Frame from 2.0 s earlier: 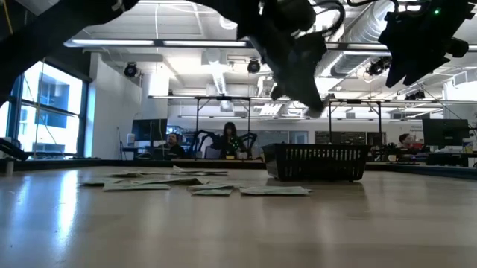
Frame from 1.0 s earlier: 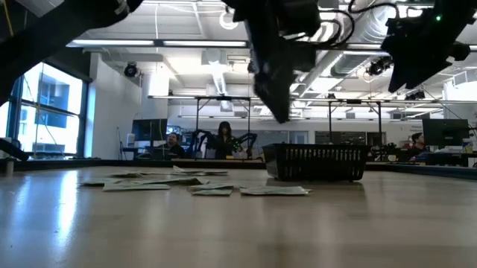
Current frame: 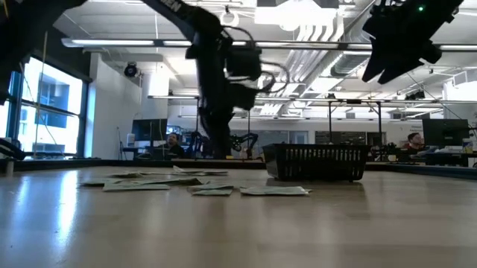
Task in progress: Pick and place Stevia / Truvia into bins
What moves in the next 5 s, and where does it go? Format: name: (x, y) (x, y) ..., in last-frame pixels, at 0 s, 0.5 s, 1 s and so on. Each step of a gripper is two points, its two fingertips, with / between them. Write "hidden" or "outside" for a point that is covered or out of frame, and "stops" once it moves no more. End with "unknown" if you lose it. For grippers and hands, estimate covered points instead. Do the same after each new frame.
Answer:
green sweetener packet: (212, 173) (212, 173) (212, 173) (220, 155) (255, 106) (289, 72) hidden hidden hidden hidden hidden
robot's left gripper: (220, 153)/(222, 152) (217, 167)/(216, 170) (225, 171)/(223, 173) (221, 174)/(221, 174) (282, 76)/(282, 75) (326, 105)/(327, 103) (313, 125)/(319, 121) (232, 129)/(236, 127) (216, 129)/(220, 127) (176, 153)/(173, 156) (191, 156)/(184, 161)
robot's right gripper: (365, 82)/(378, 86) (365, 82)/(379, 87) (364, 82)/(379, 87) (364, 82)/(379, 87) (365, 82)/(380, 87) (372, 86)/(386, 89) (374, 87)/(387, 89) (373, 87)/(387, 89) (376, 90)/(390, 91) stops

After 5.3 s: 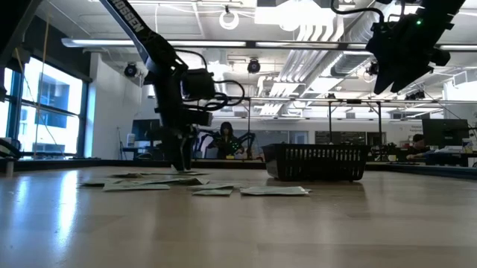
green sweetener packet: (183, 170) (219, 149) (255, 127) (277, 115) hidden hidden hidden hidden hidden hidden hidden
green sweetener packet: (158, 173) (158, 173) (158, 173) (158, 173) (158, 173) (158, 173) (158, 173) (159, 173) (178, 153) (217, 111) hidden
robot's left gripper: (189, 169)/(182, 172) (183, 173)/(181, 173) (246, 112)/(246, 112) (296, 135)/(296, 135) (303, 151)/(305, 151) (290, 109)/(295, 107) (189, 139)/(192, 141) (164, 164)/(162, 167) (161, 180)/(159, 181) (206, 126)/(206, 126) (290, 109)/(290, 109)
robot's right gripper: (377, 94)/(391, 94) (378, 97)/(393, 96) (376, 98)/(392, 98) (369, 90)/(381, 94) (369, 84)/(381, 89) (367, 83)/(380, 87) (367, 83)/(380, 87) (366, 86)/(381, 88) stops

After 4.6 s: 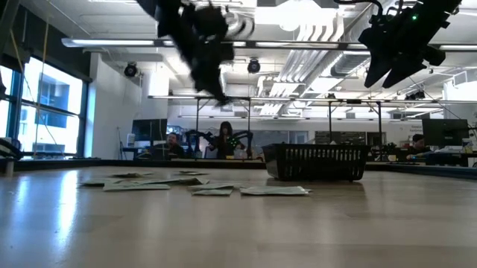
green sweetener packet: (139, 173) (139, 173) (139, 173) (139, 173) (139, 173) (139, 173) (139, 172) (165, 161) (268, 112) (322, 122) (298, 137)
robot's left gripper: (227, 104)/(228, 104) (299, 123)/(299, 122) (297, 142)/(302, 142) (233, 99)/(236, 99) (157, 120)/(158, 120) (137, 162)/(135, 164) (133, 174)/(129, 175) (155, 163)/(155, 163) (266, 99)/(266, 99) (328, 132)/(329, 132) (306, 132)/(311, 135)
robot's right gripper: (367, 88)/(382, 90) (367, 86)/(381, 90) (370, 84)/(383, 88) (372, 85)/(384, 87) (377, 97)/(388, 98) (364, 96)/(376, 99) (359, 96)/(373, 100) (358, 97)/(373, 101) (355, 96)/(371, 102) (353, 79)/(367, 86) (358, 80)/(371, 86)

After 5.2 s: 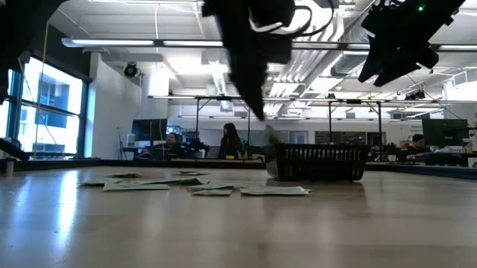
green sweetener packet: (274, 138) (270, 143) (270, 143) (270, 143) (270, 143) (268, 143) stops
green sweetener packet: (124, 176) (124, 176) (124, 176) (147, 163) (225, 127) (291, 102) hidden hidden hidden hidden hidden
green sweetener packet: (186, 173) (186, 173) (186, 173) (186, 173) (186, 173) (186, 173) (186, 173) (186, 173) (186, 173) (185, 173) (193, 157)
robot's left gripper: (260, 119)/(261, 120) (161, 122)/(157, 121) (131, 159)/(117, 161) (126, 186)/(118, 188) (242, 101)/(242, 101) (319, 125)/(319, 125) (295, 111)/(300, 110) (208, 130)/(213, 132) (173, 162)/(182, 163) (173, 175)/(178, 176) (184, 159)/(184, 159)
robot's right gripper: (361, 82)/(374, 88) (366, 91)/(379, 94) (366, 90)/(377, 93) (365, 91)/(378, 95) (365, 95)/(379, 98) stops

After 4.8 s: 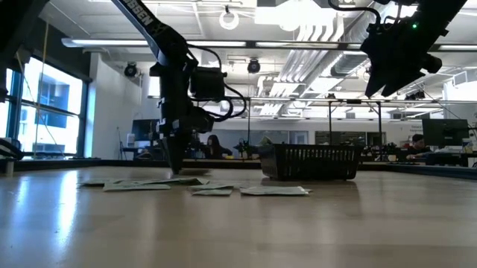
green sweetener packet: (185, 173) (219, 134) (293, 114) (309, 144) stops
green sweetener packet: (196, 173) (199, 174) (199, 174) (199, 174) (199, 174) (198, 173) (227, 144) (281, 125) (306, 136) hidden hidden
robot's left gripper: (178, 173)/(178, 173) (216, 122)/(216, 121) (297, 124)/(298, 124) (263, 120)/(272, 112) (210, 136)/(208, 134) (203, 172)/(197, 174) (208, 166)/(208, 166) (301, 115)/(301, 115) (279, 118)/(281, 116) (153, 123)/(151, 122) (189, 159)/(199, 154)

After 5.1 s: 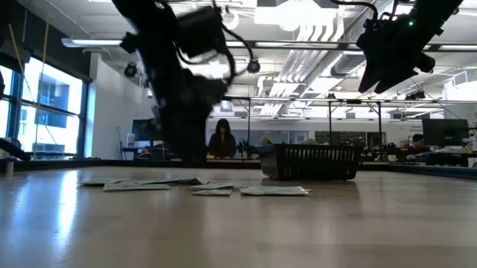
green sweetener packet: (181, 181) (195, 181) (218, 172) (287, 75) hidden hidden hidden hidden hidden hidden hidden
green sweetener packet: (101, 182) (101, 182) (101, 182) (101, 182) (101, 182) (101, 182) (101, 182) (183, 175) (192, 172) (182, 173) (136, 176)
robot's left gripper: (191, 168)/(203, 164) (192, 187)/(202, 187) (218, 171)/(219, 171) (289, 84)/(289, 84) (268, 115)/(277, 107) (141, 137)/(137, 134) (101, 178)/(101, 178) (192, 160)/(193, 161) (201, 155)/(203, 155) (193, 175)/(198, 174) (146, 149)/(151, 142)
robot's right gripper: (360, 93)/(374, 95) (365, 99)/(379, 100) (365, 101)/(378, 102) (365, 101)/(378, 102) (366, 102)/(380, 102) (366, 101)/(379, 100) (367, 102)/(380, 100) (367, 101)/(380, 100) (366, 101)/(380, 101) (360, 98)/(375, 100) (360, 98)/(375, 100)

